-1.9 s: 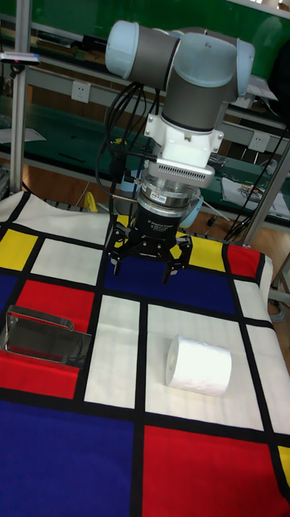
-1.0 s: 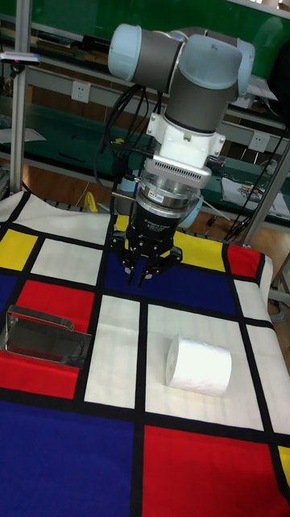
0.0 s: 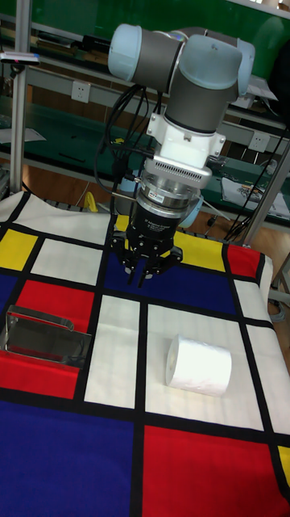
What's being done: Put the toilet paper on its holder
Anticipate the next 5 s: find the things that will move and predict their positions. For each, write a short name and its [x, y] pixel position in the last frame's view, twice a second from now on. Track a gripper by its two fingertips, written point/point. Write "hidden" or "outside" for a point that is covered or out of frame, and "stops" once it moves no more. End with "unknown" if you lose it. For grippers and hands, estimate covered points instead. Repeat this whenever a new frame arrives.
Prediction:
black two-finger gripper: [130, 284]/[140, 287] [130, 284]/[140, 287] [131, 285]/[141, 287] [136, 285]/[146, 287] [151, 284]/[160, 286] [165, 280]/[173, 283] [169, 281]/[177, 283] [174, 282]/[180, 283] [177, 287]/[182, 289] [177, 301]/[181, 302] [176, 314]/[181, 315]

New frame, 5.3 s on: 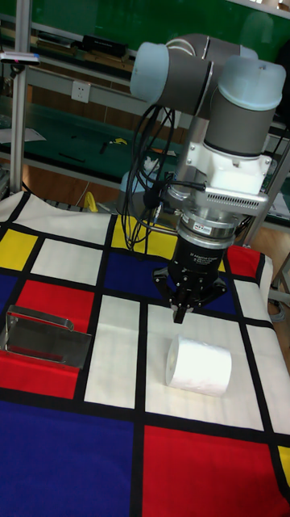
black two-finger gripper: [176, 322]/[180, 323] [174, 321]/[178, 322] [182, 325]/[186, 325] [192, 330]/[196, 330] [198, 330]/[202, 330] [201, 327]/[204, 326] [203, 337]/[207, 335] [206, 348]/[209, 345] [208, 358]/[211, 355] [204, 358]/[206, 354] [201, 358]/[203, 353]

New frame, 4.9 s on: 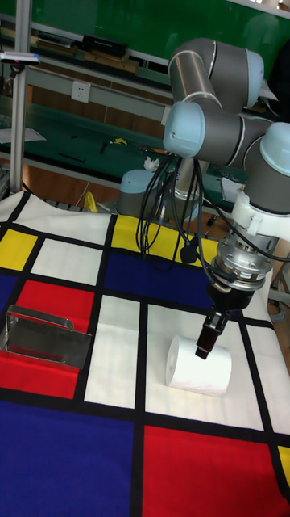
black two-finger gripper: [201, 358]/[203, 353] [201, 359]/[203, 354] [203, 360]/[204, 354] [206, 360]/[207, 354] [207, 362]/[208, 351] [208, 364]/[209, 349] [207, 364]/[207, 348] [203, 365]/[203, 348] [207, 369]/[206, 349] [209, 373]/[208, 352] [209, 377]/[208, 354]

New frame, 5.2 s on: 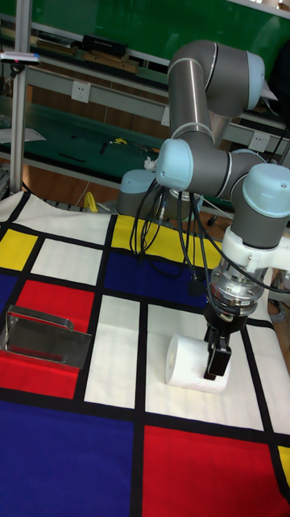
white toilet paper roll: [198, 363] [198, 364] [198, 364] [198, 365] [198, 366] [200, 370] [199, 368] [195, 361] [191, 354] [189, 352] [188, 352]
black two-finger gripper: [209, 379]/[208, 355] [208, 376]/[206, 353] [206, 374]/[204, 351] [203, 375]/[202, 352] [199, 381]/[199, 357] [198, 386]/[200, 364] [196, 383]/[198, 364] [192, 374]/[194, 360] [188, 365]/[190, 356] [186, 363]/[189, 355] [185, 362]/[189, 354]

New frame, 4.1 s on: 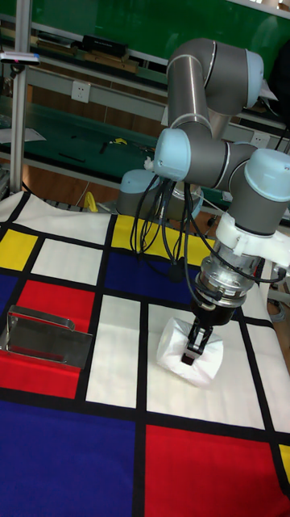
white toilet paper roll: [190, 352] [189, 352] [188, 351] [187, 351] [172, 352] [157, 353] [144, 354] [136, 354] [129, 355] [122, 355] [115, 355]
black two-finger gripper: [187, 363]/[189, 355] [186, 363]/[189, 355] [185, 362]/[188, 354] [184, 362]/[188, 354] [169, 361]/[172, 354] [153, 361]/[156, 354] [139, 361]/[142, 353] [131, 361]/[134, 354] [124, 361]/[127, 354] [117, 362]/[121, 354] [110, 362]/[114, 354]

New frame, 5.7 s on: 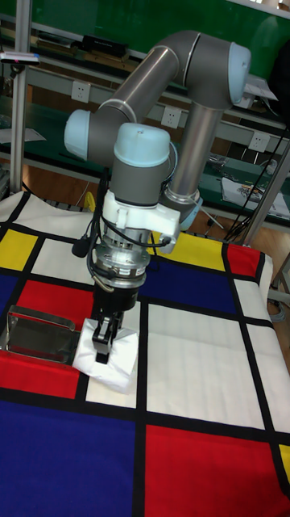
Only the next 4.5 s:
white toilet paper roll: [106, 355] [101, 353] [93, 352] [91, 351] [90, 350] [91, 350] [93, 350] [95, 350] [96, 351] [98, 351]
metal toilet paper holder: [44, 340] [42, 339] [39, 338] stops
black two-finger gripper: [101, 363]/[106, 355] [95, 361]/[100, 353] [88, 358]/[93, 351] [86, 357]/[91, 350] [84, 356]/[90, 349] [85, 355]/[90, 349] [87, 356]/[92, 349] [89, 356]/[95, 349] [92, 357]/[97, 350] [93, 357]/[99, 350]

